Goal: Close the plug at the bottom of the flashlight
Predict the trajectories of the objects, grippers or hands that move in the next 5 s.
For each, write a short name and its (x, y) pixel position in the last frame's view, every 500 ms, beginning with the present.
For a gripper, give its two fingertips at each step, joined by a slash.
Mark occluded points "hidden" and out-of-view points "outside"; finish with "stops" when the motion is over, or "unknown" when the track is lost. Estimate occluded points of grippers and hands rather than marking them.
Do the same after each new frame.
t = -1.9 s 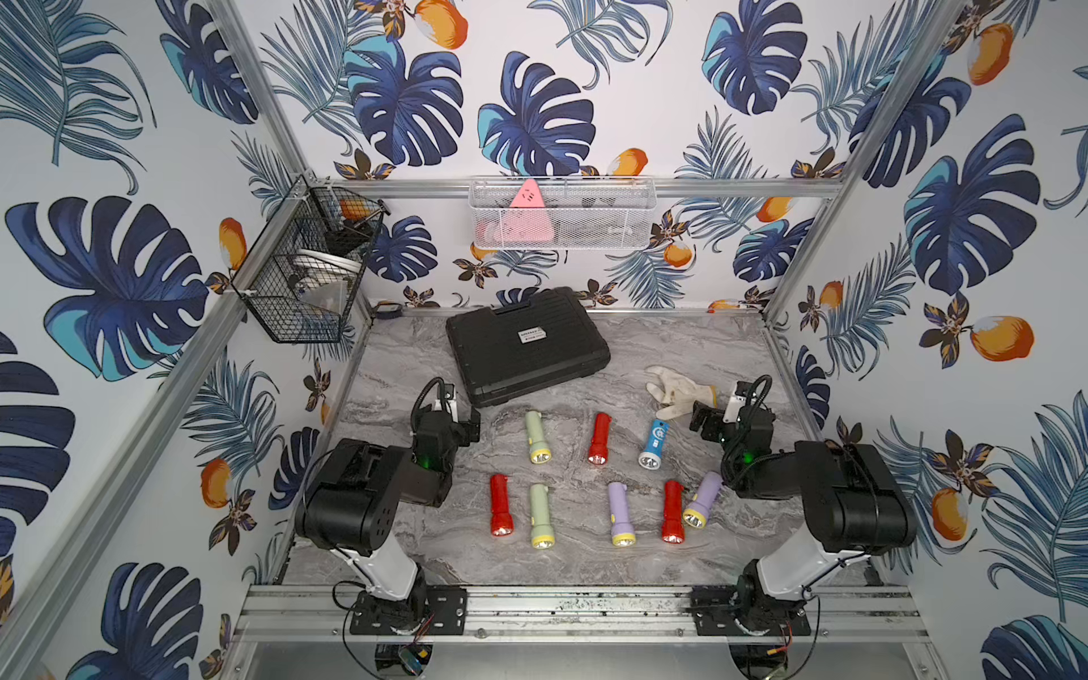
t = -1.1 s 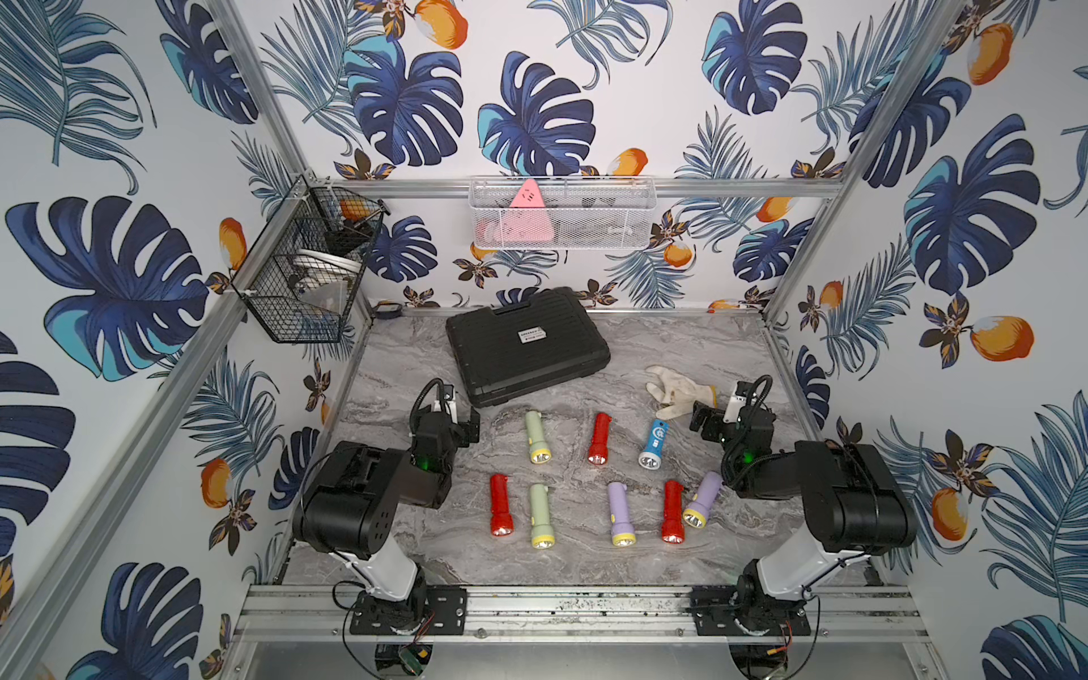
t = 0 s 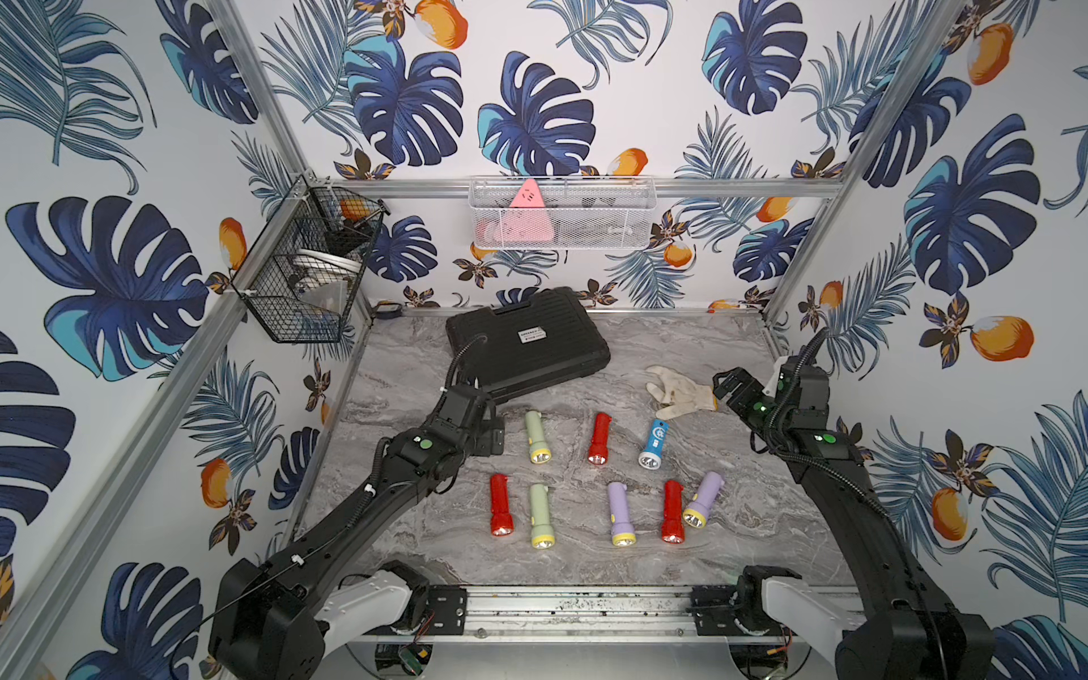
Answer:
red flashlight: (500, 505) (500, 505) (500, 505) (498, 505) (496, 505) (526, 451) (553, 435) (574, 447) (577, 455) stops
robot's left gripper: (451, 424)/(497, 427) (465, 493)/(508, 494) (482, 498)/(514, 497) (485, 501)/(509, 500) (490, 498)/(506, 498) (517, 440)/(534, 442) (557, 420)/(570, 429) (583, 433)/(591, 450) (586, 440)/(589, 457) (585, 447)/(586, 465) (586, 451)/(587, 468)
robot's right gripper: (716, 376)/(746, 405) (675, 412)/(711, 434) (673, 424)/(709, 445) (671, 424)/(708, 445) (665, 427)/(700, 448) (652, 404)/(686, 419) (630, 372)/(656, 378) (604, 393)/(615, 382) (592, 435)/(595, 414) (593, 442)/(595, 423) (585, 444)/(585, 430)

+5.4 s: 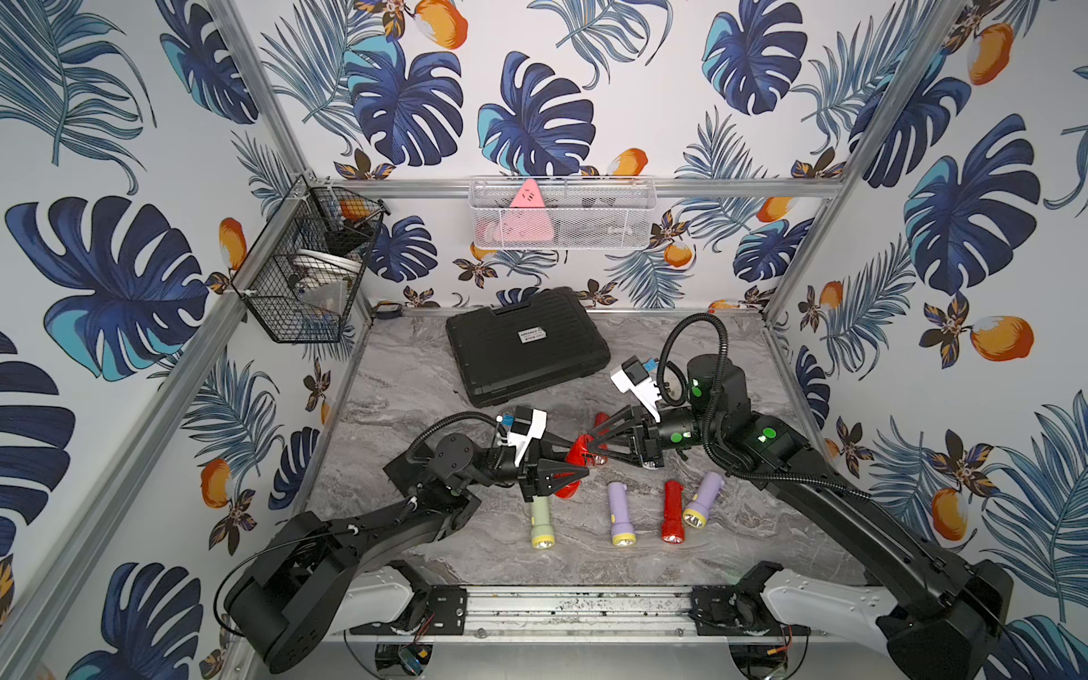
red flashlight: (575, 466) (574, 465) (574, 466) (574, 468) (573, 470) (572, 472) (571, 475) (570, 470) (560, 456) (535, 438) (504, 424)
robot's left gripper: (587, 452)/(587, 470) (585, 451)/(586, 468) (587, 453)/(587, 470) (587, 455)/(587, 473) (588, 457)/(587, 474) (587, 458)/(586, 475) (584, 461)/(583, 478) (585, 452)/(584, 470) (573, 444)/(576, 462) (536, 425)/(549, 435) (501, 411)/(517, 415)
robot's right gripper: (588, 447)/(588, 436) (586, 446)/(586, 436) (586, 439)/(586, 426) (585, 446)/(585, 435) (587, 450)/(587, 437) (584, 447)/(584, 439) (581, 444)/(581, 440) (583, 439)/(583, 439) (589, 418)/(591, 417) (612, 403)/(653, 397) (641, 390)/(682, 396)

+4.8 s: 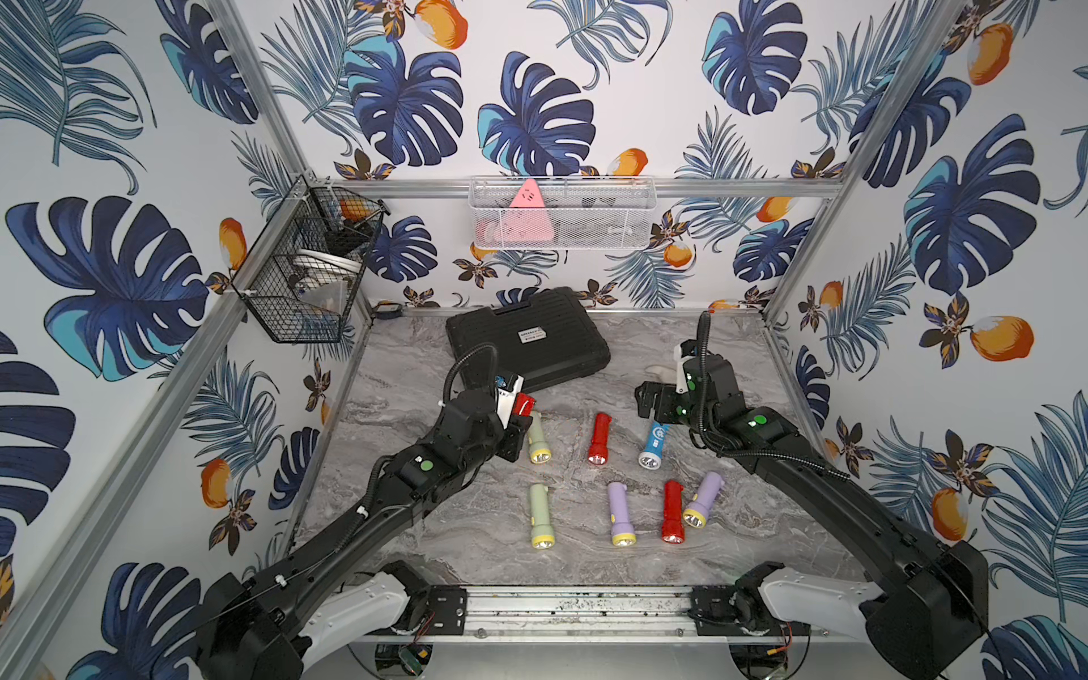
red flashlight: (515, 427) (496, 425) (493, 436) stops
robot's left gripper: (515, 413)/(531, 420) (493, 417)/(509, 417) (491, 438)/(506, 438) (487, 445)/(502, 445) (488, 443)/(506, 442) (481, 437)/(507, 436) (505, 419)/(530, 420) (524, 433)/(550, 435) (525, 440)/(548, 443) (533, 437)/(547, 439) (546, 415)/(561, 417)

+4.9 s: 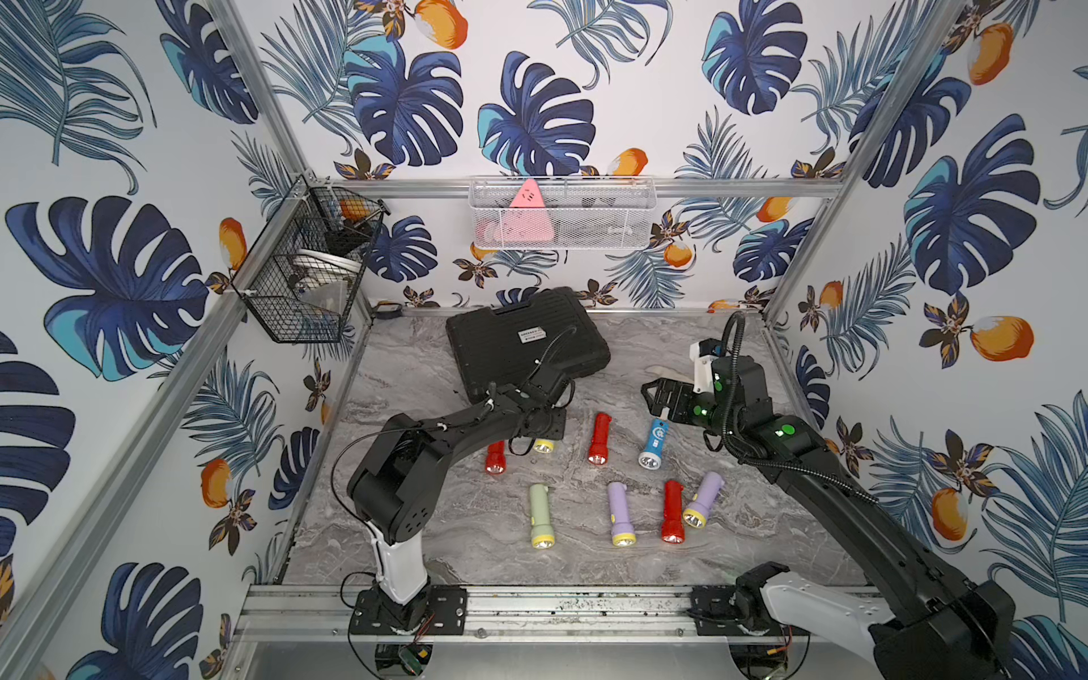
pale green flashlight: (547, 423) (554, 399) (558, 418) (573, 445) (579, 461) (578, 461) (577, 463) (576, 466) (569, 463) (562, 460) (561, 457)
robot's left gripper: (542, 426)/(556, 428) (553, 399)/(568, 404) (558, 404)/(570, 412) (581, 438)/(585, 454) (589, 458)/(588, 475) (587, 455)/(585, 472) (587, 455)/(585, 471) (587, 459)/(585, 474) (579, 457)/(576, 472) (573, 453)/(569, 468) (571, 452)/(568, 466)
robot's right gripper: (644, 388)/(682, 395) (645, 375)/(684, 383) (630, 372)/(664, 371) (609, 410)/(622, 389) (597, 431)/(598, 409) (595, 442)/(596, 421) (590, 437)/(590, 421) (585, 441)/(585, 428) (575, 439)/(575, 429) (571, 429)/(571, 426) (571, 426)/(571, 425)

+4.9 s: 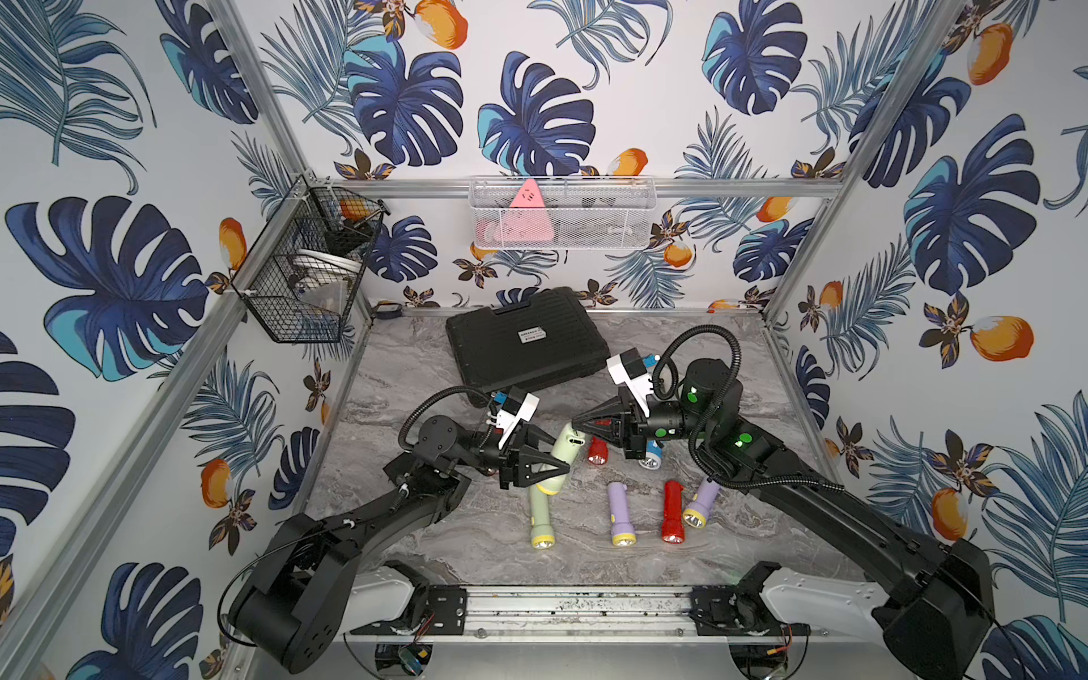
pale green flashlight: (561, 459) (559, 449) (558, 445) (556, 434) (546, 421) (535, 430) (535, 437) stops
robot's left gripper: (572, 452)/(568, 467) (571, 444)/(568, 457) (568, 437)/(566, 454) (564, 429)/(566, 446) (549, 416)/(561, 423) (530, 430)/(545, 431) (532, 441)/(547, 442) (534, 444)/(549, 444) (530, 446)/(552, 446) (536, 421)/(562, 422) (580, 418)/(605, 424)
robot's right gripper: (571, 428)/(571, 427) (570, 411)/(570, 410) (588, 401)/(591, 398) (603, 407)/(641, 396) (654, 394)/(693, 403) (654, 396)/(693, 407) (656, 396)/(694, 408) (656, 397)/(694, 409) (657, 397)/(695, 409) (655, 397)/(692, 408) (667, 403)/(706, 416)

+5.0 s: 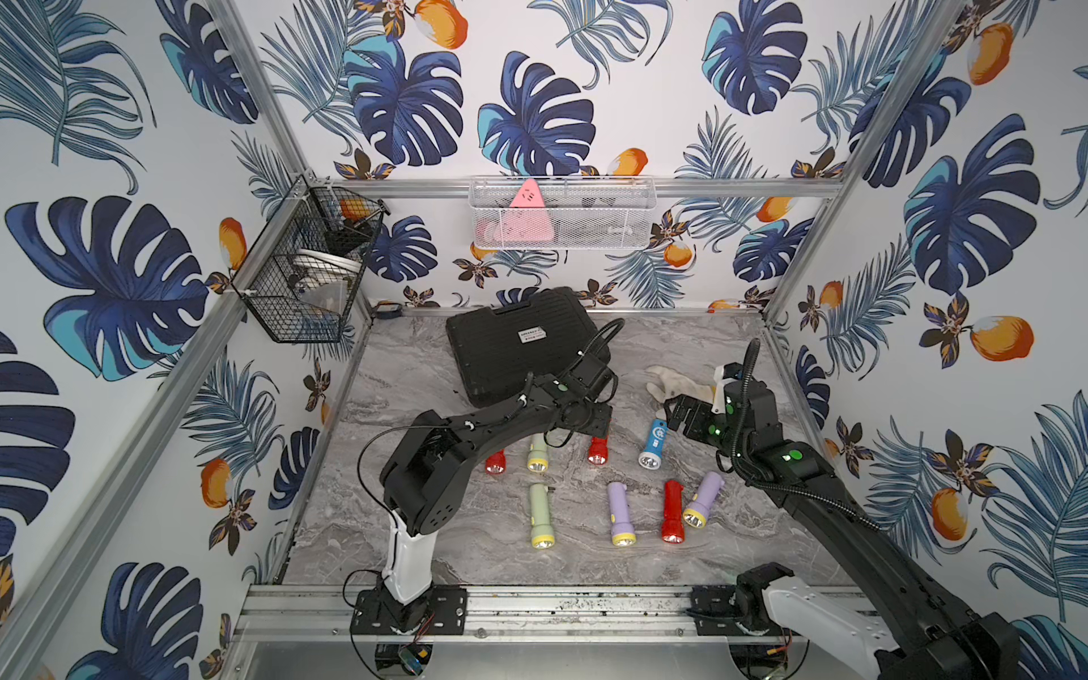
red flashlight: (598, 437) (598, 437) (598, 437) (598, 437) (590, 417) (581, 405) (573, 422) (564, 440) (564, 447) stops
robot's left gripper: (580, 418)/(605, 424) (595, 428)/(619, 438) (591, 434)/(612, 444) (595, 435)/(608, 441) (598, 401)/(612, 409) (578, 392)/(593, 402) (561, 418)/(571, 432) (570, 430)/(573, 447) (572, 439)/(574, 457) stops
robot's right gripper: (667, 403)/(706, 416) (670, 406)/(709, 420) (670, 406)/(709, 419) (671, 403)/(710, 417) (671, 391)/(711, 404) (656, 383)/(693, 390) (623, 385)/(642, 378) (586, 423)/(591, 399) (578, 423)/(580, 403) (575, 425)/(577, 407) (576, 429)/(577, 411)

